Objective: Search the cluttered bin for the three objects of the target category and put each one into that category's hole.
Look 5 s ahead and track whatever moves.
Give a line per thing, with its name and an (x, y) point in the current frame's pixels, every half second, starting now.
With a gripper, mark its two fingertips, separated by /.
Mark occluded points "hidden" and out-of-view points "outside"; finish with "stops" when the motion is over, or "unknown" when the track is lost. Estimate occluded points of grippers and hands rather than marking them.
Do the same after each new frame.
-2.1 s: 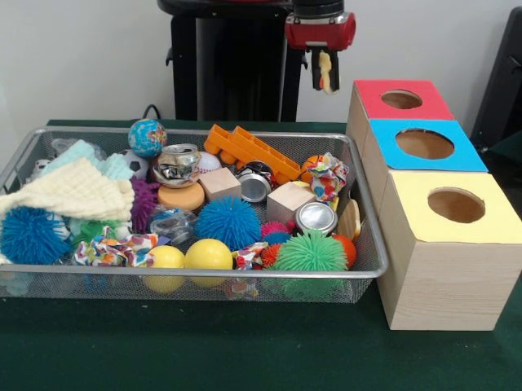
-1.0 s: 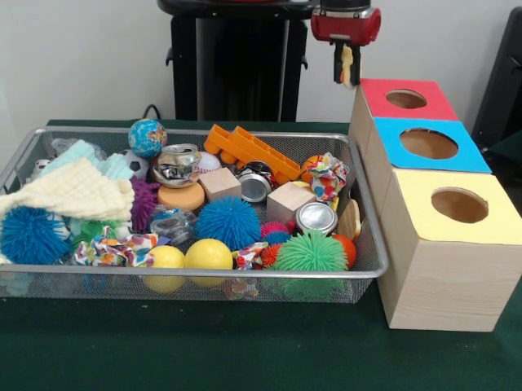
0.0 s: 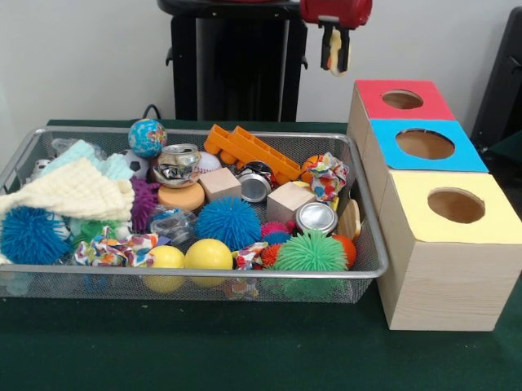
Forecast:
yellow plush duck: (336, 53) (341, 44) (358, 44) (370, 49) (376, 55) (390, 66) (404, 82) (401, 100) (391, 110) (392, 107) (407, 101)
gripper: (332, 68)/(326, 67) (328, 56)/(322, 55) (355, 59)/(349, 59) (366, 66)/(359, 65) (367, 73)/(360, 72) (379, 83)/(372, 82) (403, 98)/(396, 97) (395, 121)/(389, 119) (385, 129)/(379, 127) (384, 124)/(377, 123) (407, 117)/(400, 116)

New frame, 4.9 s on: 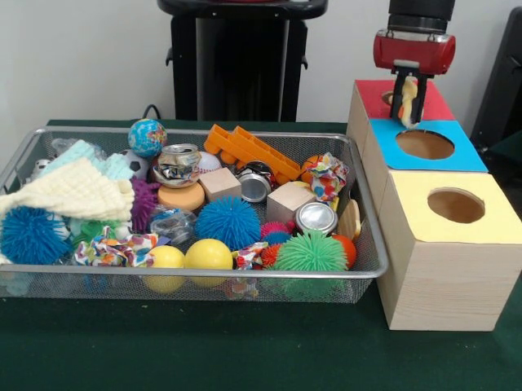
yellow plush duck: (409, 103) (399, 96) (387, 91) (385, 92) (389, 92) (390, 92) (389, 91) (390, 91) (395, 92) (402, 93) (407, 93)
gripper: (403, 119)/(396, 118) (406, 111)/(399, 110) (380, 107)/(374, 105) (378, 107)/(372, 106) (384, 107)/(377, 106) (382, 106)/(376, 105) (381, 105)/(375, 105) (382, 105)/(376, 105) (387, 105)/(381, 105) (400, 103)/(393, 103) (403, 105)/(397, 104)

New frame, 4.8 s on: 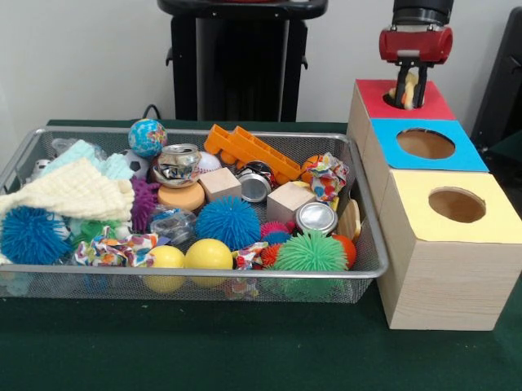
gripper: (405, 104)/(399, 104) (403, 105)/(397, 105) (408, 106)/(385, 105) (408, 106)/(384, 105) (407, 106)/(384, 105) (394, 107)/(389, 107) (393, 108)/(389, 108) (402, 107)/(384, 106) (402, 107)/(384, 106) (404, 102)/(385, 102) (403, 78)/(379, 78)

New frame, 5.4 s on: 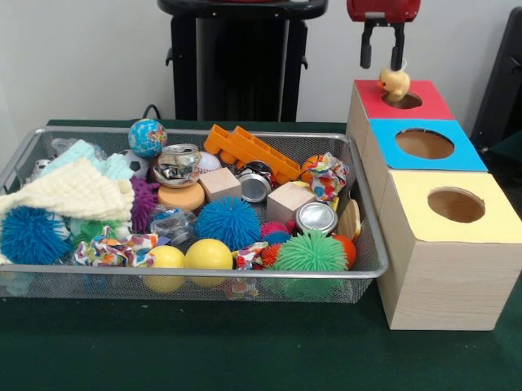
yellow plush duck: (395, 85) (398, 85) (402, 85) (405, 78) (412, 71) (413, 75) (356, 109) hidden hidden hidden hidden
gripper: (386, 67)/(364, 65) (392, 71)/(370, 69) (405, 70)/(381, 69) (409, 66)/(386, 65) (413, 49)/(391, 46) (415, 45)/(392, 41) (415, 35)/(393, 32) (420, 17)/(397, 13) (415, 7)/(392, 4) (395, 13)/(371, 10) (357, 39)/(334, 34)

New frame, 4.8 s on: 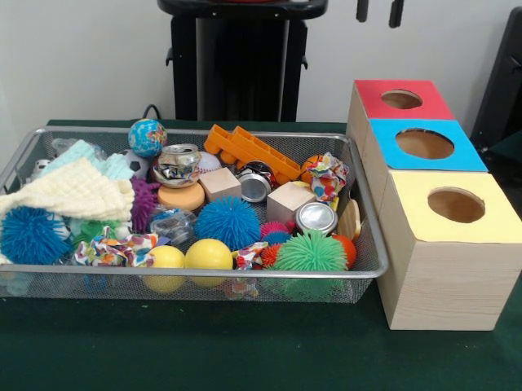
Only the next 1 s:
gripper: (385, 23)/(361, 19) (288, 82)/(266, 75) (218, 127)/(195, 121)

